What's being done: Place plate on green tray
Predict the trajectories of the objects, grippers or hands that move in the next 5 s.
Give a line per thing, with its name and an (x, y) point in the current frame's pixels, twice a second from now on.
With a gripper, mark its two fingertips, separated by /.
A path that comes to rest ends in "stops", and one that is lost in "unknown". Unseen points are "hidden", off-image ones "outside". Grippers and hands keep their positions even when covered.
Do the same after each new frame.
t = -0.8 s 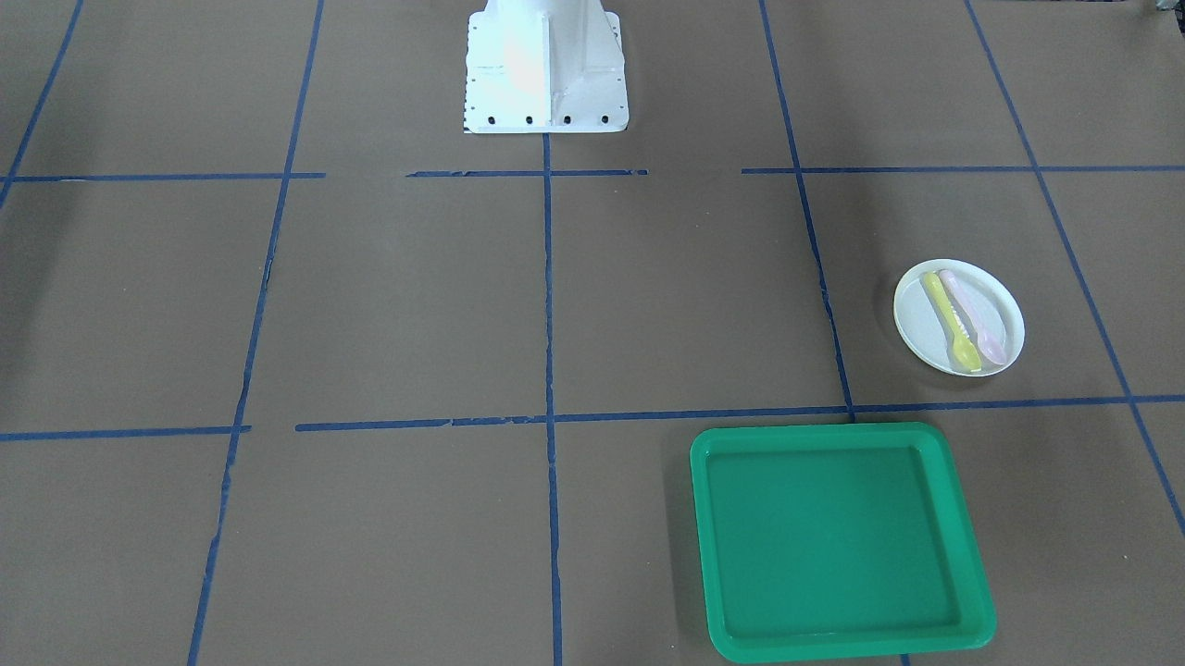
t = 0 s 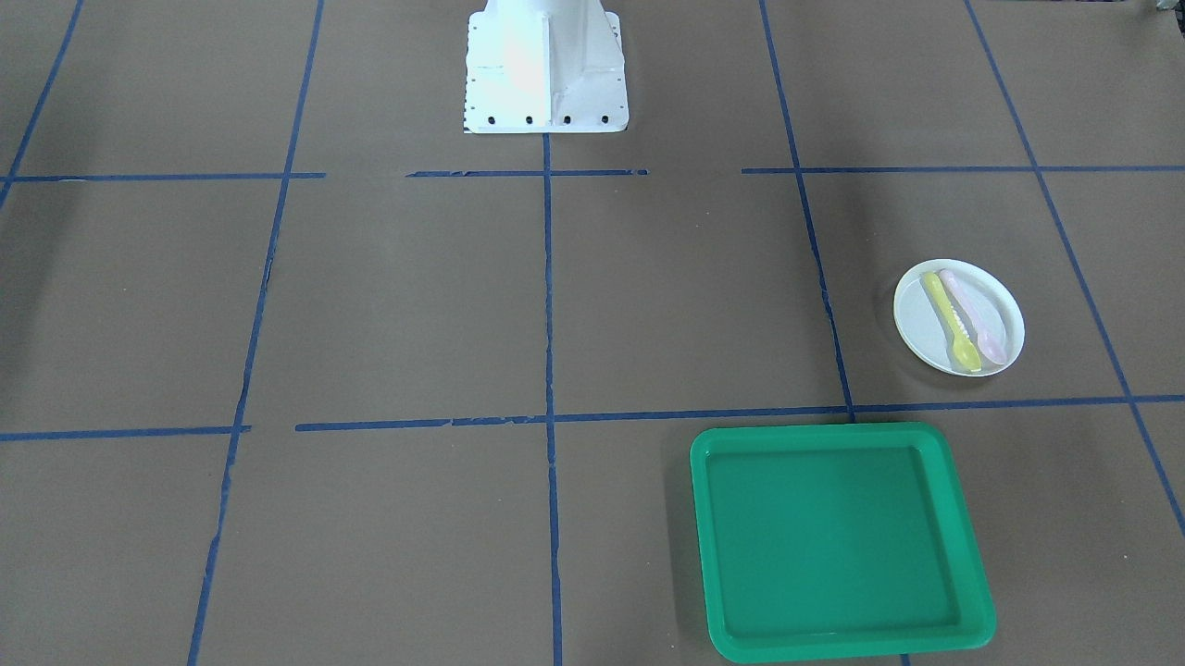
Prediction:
white plate: (959, 318) (959, 318) (959, 318) (959, 318) (959, 318) (956, 291) (953, 279) (951, 300) (935, 348) (902, 429) (868, 511)
yellow spoon: (954, 324) (954, 324) (954, 324) (954, 324) (954, 324) (948, 298) (945, 287) (946, 309) (933, 357) (901, 440) (870, 522)
pink spoon: (974, 318) (974, 318) (974, 318) (974, 318) (974, 318) (972, 293) (970, 282) (969, 302) (954, 346) (919, 423) (885, 501)
robot's left gripper: outside outside/(1127, 279) (1100, 308)/(1043, 312) (1049, 310)/(995, 314) (1022, 312)/(985, 313) (1002, 307)/(1000, 306) (1014, 257)/(1012, 256) (1021, 246)/(1019, 246) (957, 354)/(956, 354) (902, 443)/(901, 444) (903, 485)/(902, 486)

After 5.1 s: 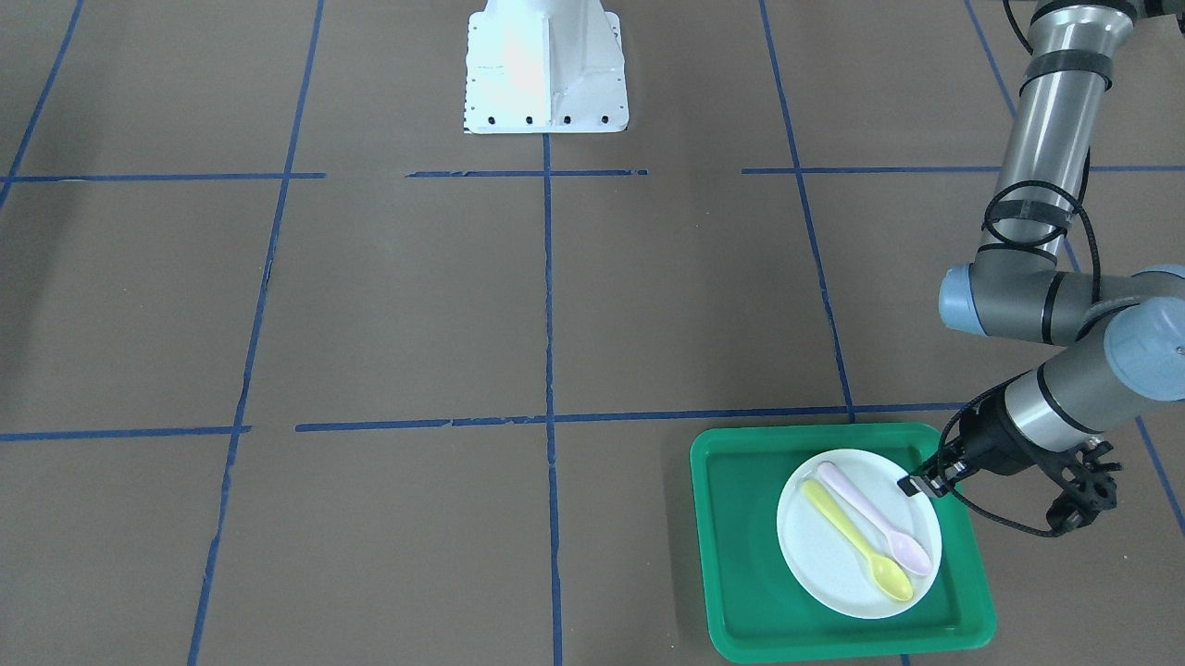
robot's left gripper: (904, 487)/(903, 488) (914, 479)/(893, 497) (924, 464)/(884, 491) (991, 415)/(927, 425) (1158, 345)/(1069, 327) outside outside stops

